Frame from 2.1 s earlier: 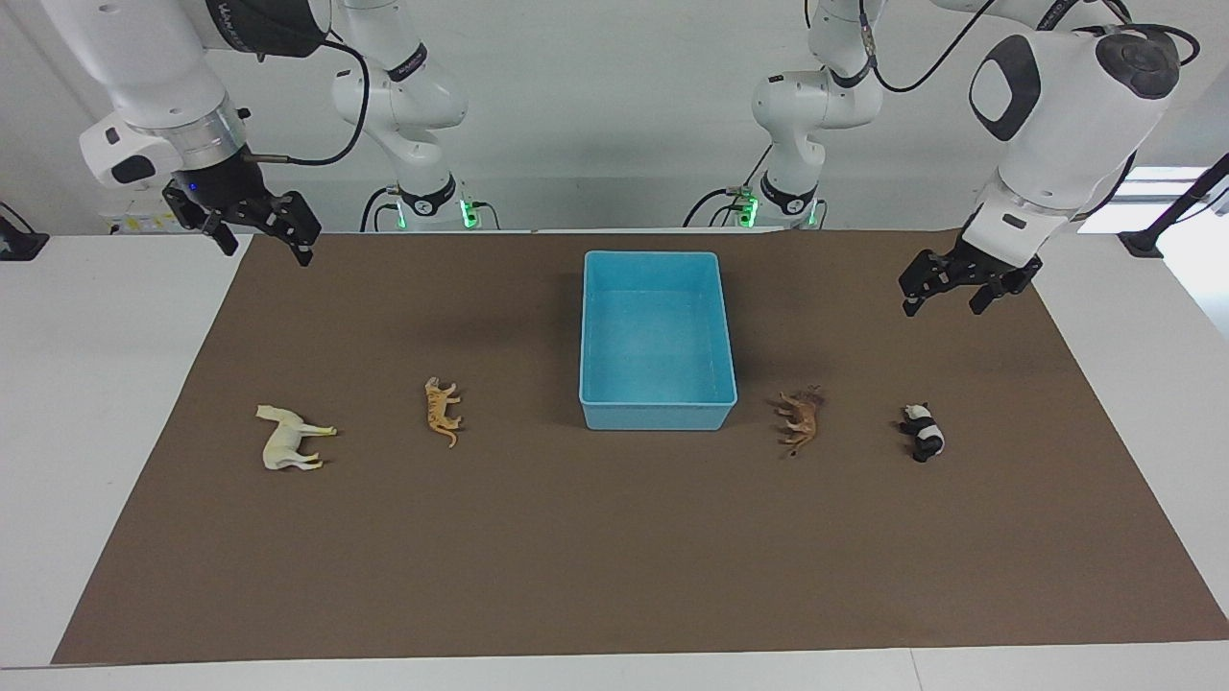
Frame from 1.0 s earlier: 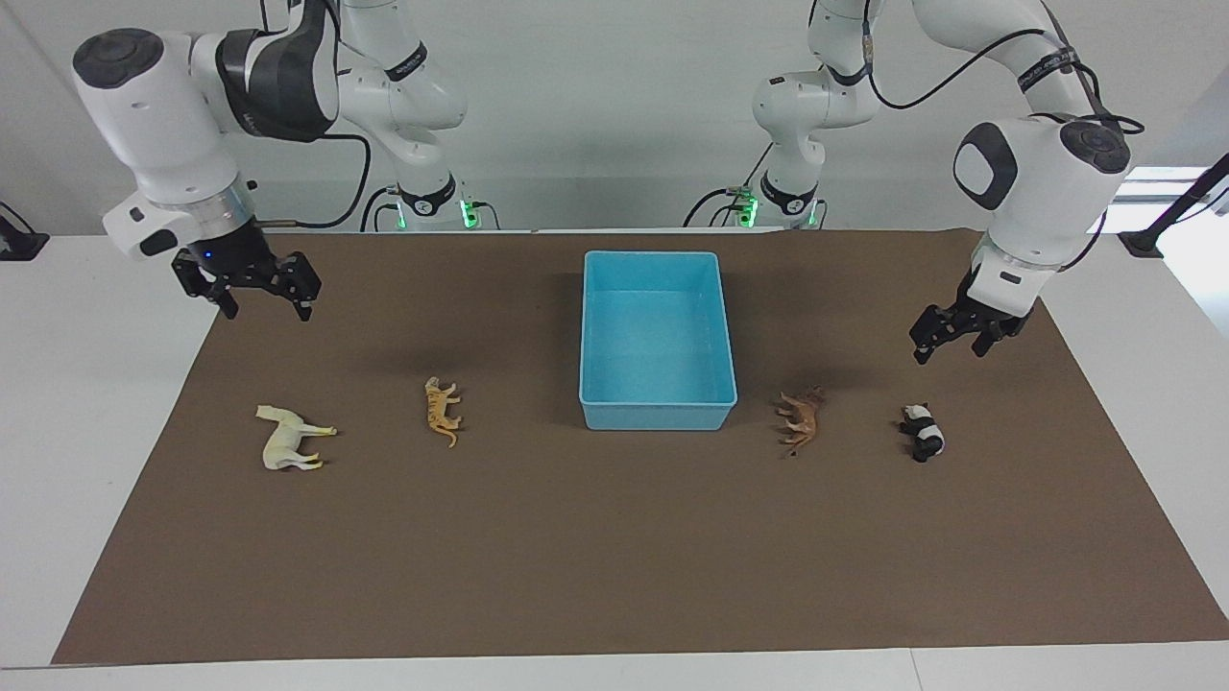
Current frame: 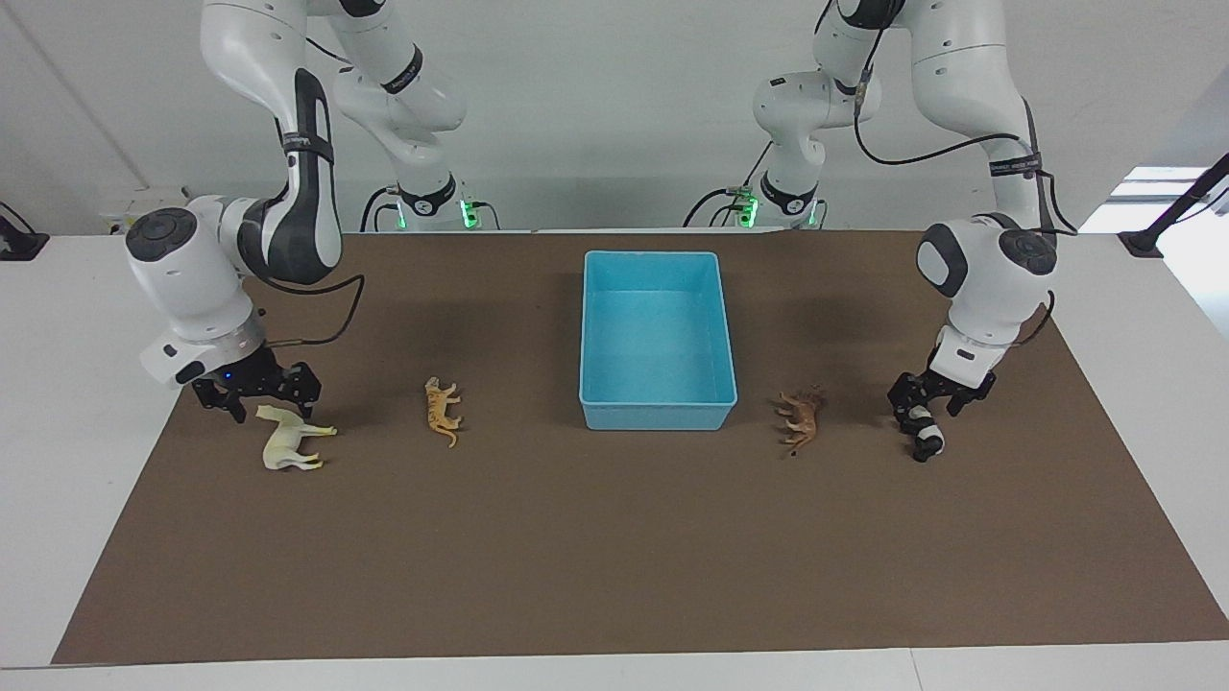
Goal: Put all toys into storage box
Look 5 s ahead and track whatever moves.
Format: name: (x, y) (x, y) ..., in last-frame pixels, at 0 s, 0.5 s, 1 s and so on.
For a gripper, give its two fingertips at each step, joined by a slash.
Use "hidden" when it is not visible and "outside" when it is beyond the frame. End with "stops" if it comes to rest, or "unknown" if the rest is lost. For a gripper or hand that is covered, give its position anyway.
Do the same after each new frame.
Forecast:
cream toy horse: (292, 440) (292, 440) (292, 440) (291, 440) (287, 427) (272, 360) (400, 298) (571, 275) (637, 307) (630, 333) (625, 339)
black and white toy panda: (922, 432) (922, 432) (924, 433) (879, 407) (746, 333) (662, 318) (661, 332) stops
robot's left gripper: (903, 420)/(952, 414) (896, 425)/(943, 419) (902, 428)/(931, 425) (891, 416)/(920, 412) (707, 322)/(736, 313) (641, 309)/(675, 297) (704, 327)/(753, 313) (806, 375)/(859, 368) (785, 417)/(836, 412) (773, 431)/(823, 427) (771, 437)/(820, 432)
robot's right gripper: (244, 420)/(306, 416) (249, 433)/(307, 430) (257, 448)/(312, 445) (275, 451)/(300, 450) (268, 441)/(295, 439) (249, 365)/(280, 362) (351, 299)/(382, 298) (557, 261)/(583, 262) (627, 307)/(649, 308) (592, 291)/(646, 301) (417, 377)/(478, 376)

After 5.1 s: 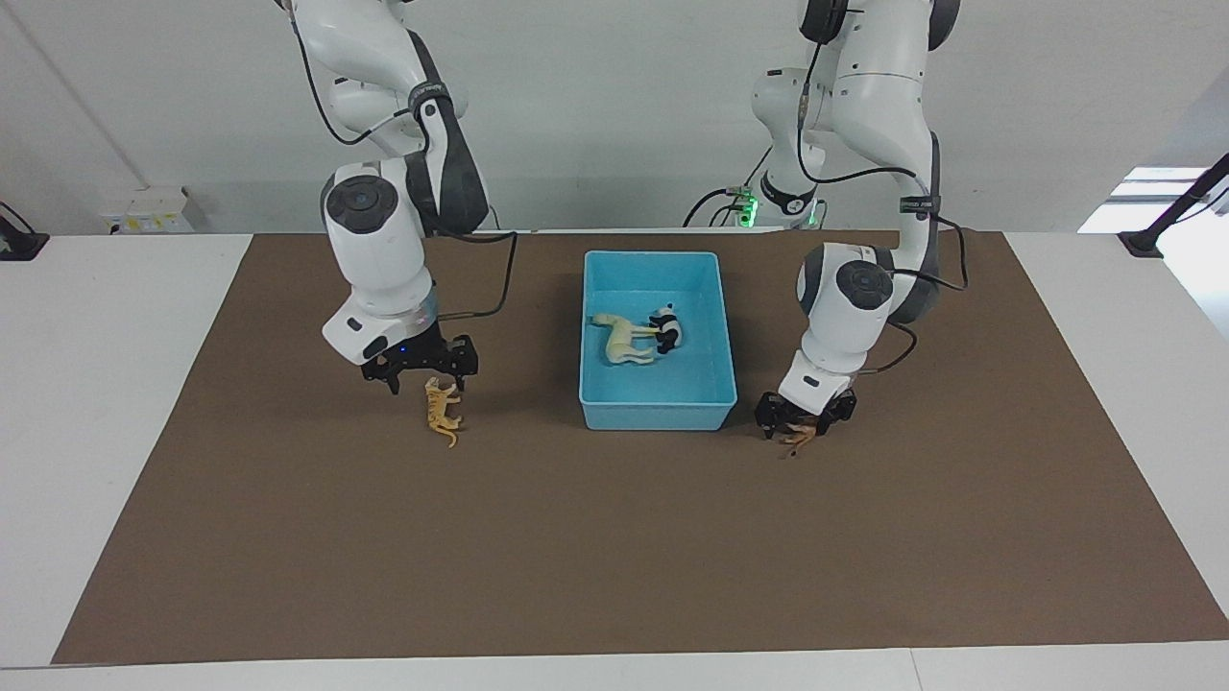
orange toy tiger: (442, 409) (442, 409) (442, 409) (442, 413) (433, 396) (585, 324) (643, 318) stops
brown toy lion: (799, 420) (800, 420) (793, 386) (681, 340) (650, 380) stops
robot's left gripper: (771, 437)/(819, 433) (781, 437)/(812, 434) (782, 396)/(815, 387) (658, 357)/(687, 345) (681, 352)/(726, 329) (849, 294)/(905, 281) (897, 287)/(957, 279) (908, 289)/(968, 284) stops
robot's right gripper: (398, 392)/(458, 389) (410, 406)/(463, 401) (413, 418)/(463, 412) (429, 419)/(449, 417) (418, 401)/(440, 399) (570, 321)/(593, 320) (643, 306)/(664, 306) (617, 294)/(671, 299) (446, 346)/(512, 347) (305, 275)/(376, 275) (236, 245)/(309, 244)

